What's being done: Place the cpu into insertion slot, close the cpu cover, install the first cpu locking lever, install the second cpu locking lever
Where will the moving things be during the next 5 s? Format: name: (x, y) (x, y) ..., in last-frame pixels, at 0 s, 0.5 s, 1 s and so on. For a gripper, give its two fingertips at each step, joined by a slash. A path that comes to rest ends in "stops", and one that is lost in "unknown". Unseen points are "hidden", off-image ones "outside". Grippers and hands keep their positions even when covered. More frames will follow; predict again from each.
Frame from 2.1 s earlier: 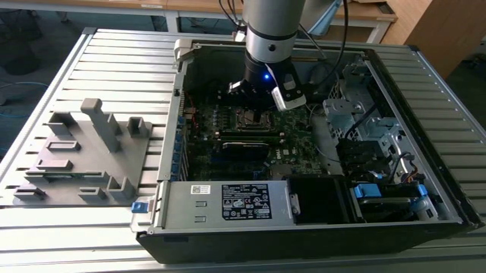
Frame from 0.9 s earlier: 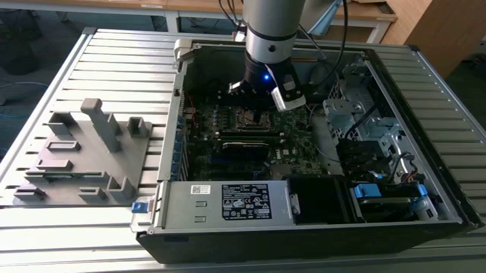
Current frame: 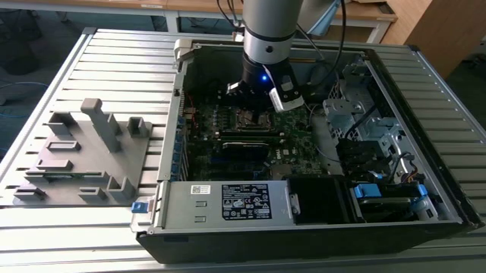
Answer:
gripper: (257, 121)/(257, 121) (255, 121)/(255, 121) (252, 121)/(252, 121) (250, 122)/(250, 122) (248, 122)/(248, 122) (248, 123)/(248, 123) stops

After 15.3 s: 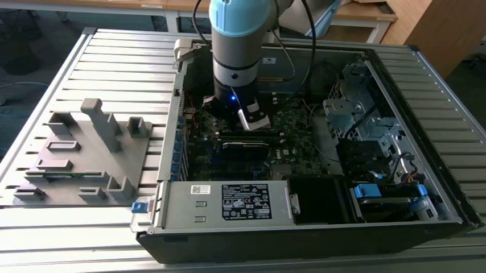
gripper: (235, 128)/(235, 128) (235, 128)/(235, 128) (235, 125)/(235, 125) (235, 124)/(235, 124) (235, 123)/(235, 123) (235, 123)/(235, 123) (238, 123)/(238, 123) (238, 122)/(238, 122) (238, 120)/(238, 120) (238, 118)/(238, 118) (242, 118)/(242, 118)

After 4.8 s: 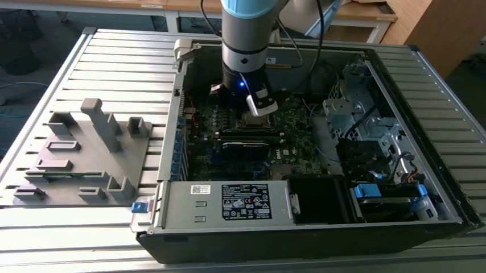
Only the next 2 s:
gripper: (240, 118)/(240, 118) (246, 118)/(246, 118) (252, 117)/(251, 117) stops

